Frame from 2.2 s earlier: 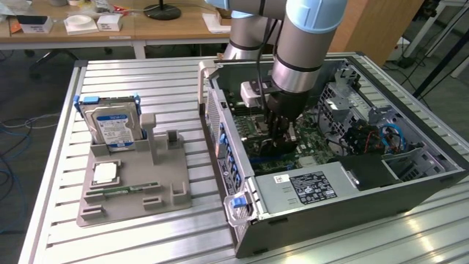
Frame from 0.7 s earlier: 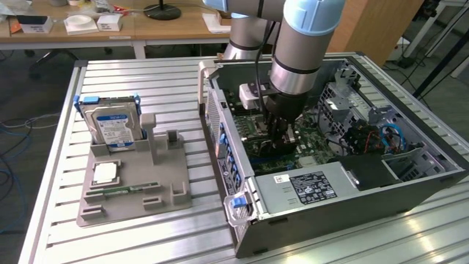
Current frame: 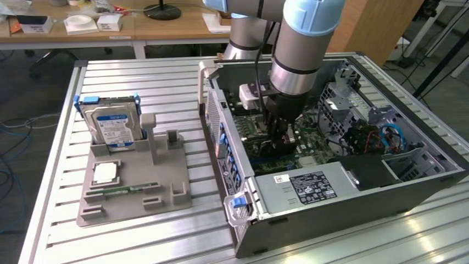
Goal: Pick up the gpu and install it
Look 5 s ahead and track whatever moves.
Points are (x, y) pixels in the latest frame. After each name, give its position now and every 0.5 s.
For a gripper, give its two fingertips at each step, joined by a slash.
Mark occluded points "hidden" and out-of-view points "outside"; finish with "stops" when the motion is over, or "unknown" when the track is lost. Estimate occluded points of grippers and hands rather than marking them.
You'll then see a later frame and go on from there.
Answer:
gripper: (270, 146)/(272, 151) (270, 148)/(272, 153) (269, 149)/(272, 154) (269, 149)/(272, 154) (269, 149)/(272, 154) (268, 146)/(273, 157) (270, 142)/(275, 153) (271, 135)/(276, 147) (271, 130)/(275, 139) (272, 133)/(273, 135) (273, 134)/(273, 134)

